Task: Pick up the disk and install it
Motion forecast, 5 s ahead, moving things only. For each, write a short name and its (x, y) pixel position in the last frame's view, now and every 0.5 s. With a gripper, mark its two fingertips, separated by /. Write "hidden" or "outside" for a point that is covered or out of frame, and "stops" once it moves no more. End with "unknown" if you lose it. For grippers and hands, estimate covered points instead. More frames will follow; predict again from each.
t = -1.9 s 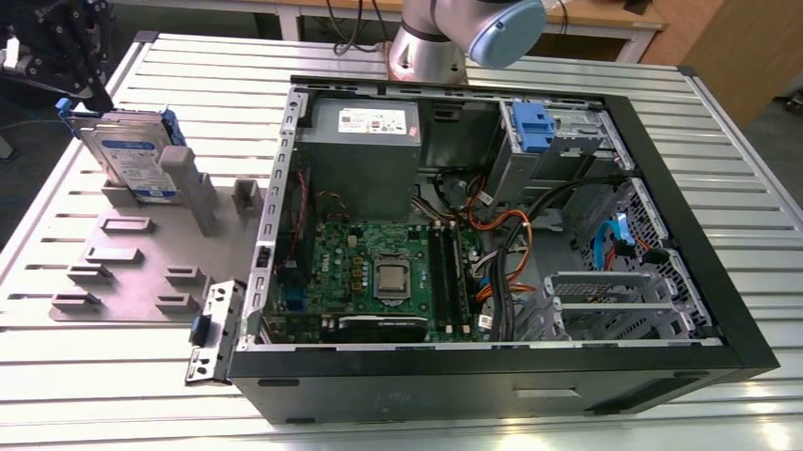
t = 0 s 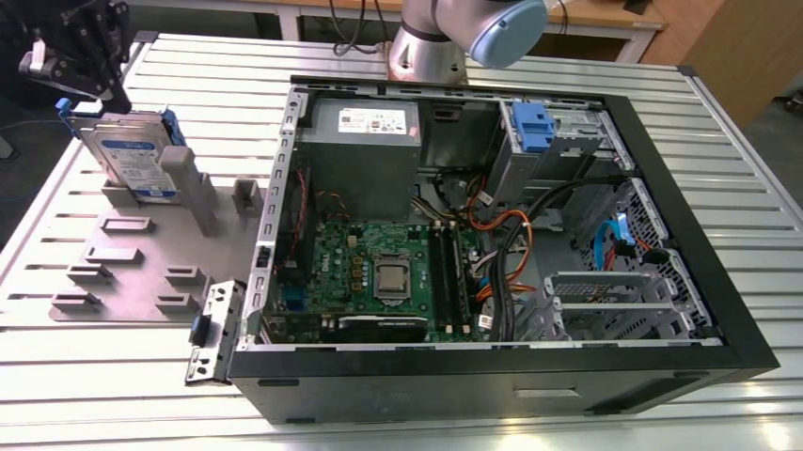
gripper: (125, 115)/(125, 116) (127, 115)/(127, 115) (126, 113)/(126, 113) (123, 108)/(123, 108) (123, 108)/(123, 108) (123, 108)/(123, 108) (123, 108)/(123, 108) (123, 108)/(123, 108) (124, 107)/(122, 109) (129, 100)/(117, 116) (132, 93)/(112, 120)

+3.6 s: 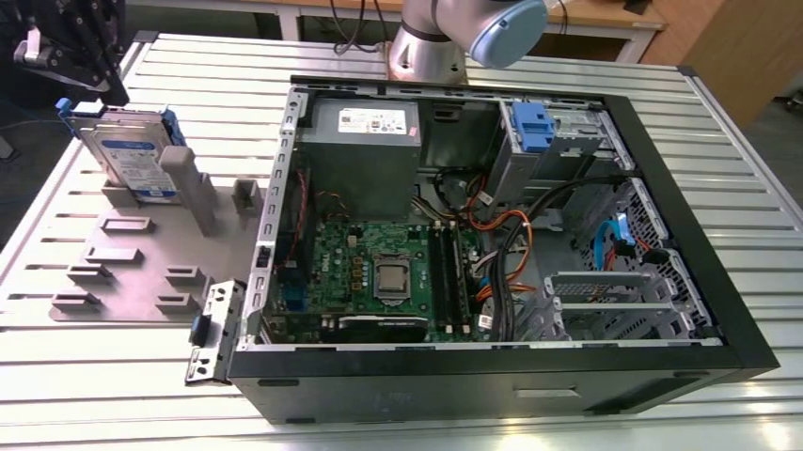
gripper: (123, 108)/(123, 108) (125, 106)/(121, 110) (130, 98)/(115, 117) (132, 92)/(110, 121) (131, 92)/(106, 125) (129, 98)/(105, 131) (132, 104)/(109, 137) (135, 110)/(114, 143) (137, 115)/(119, 148) stops

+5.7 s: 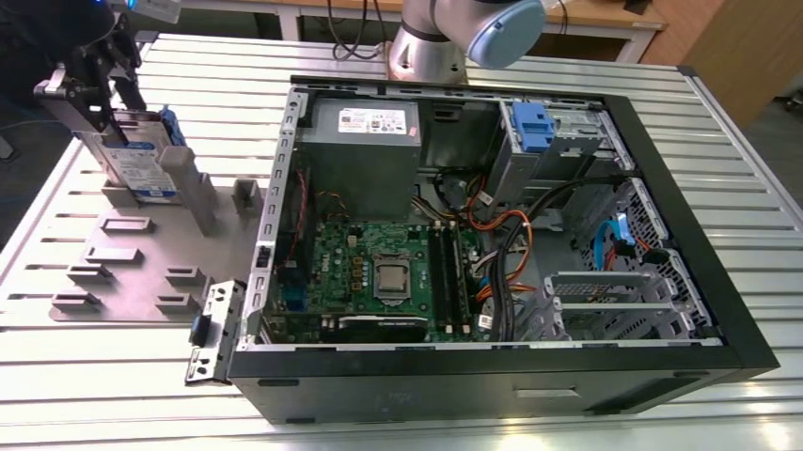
gripper: (142, 116)/(124, 149) (142, 117)/(125, 149) (141, 120)/(126, 147) (145, 126)/(131, 154) (147, 131)/(133, 159) (147, 131)/(133, 159) (147, 131)/(133, 159) (145, 126)/(131, 154) (142, 121)/(127, 149) stops

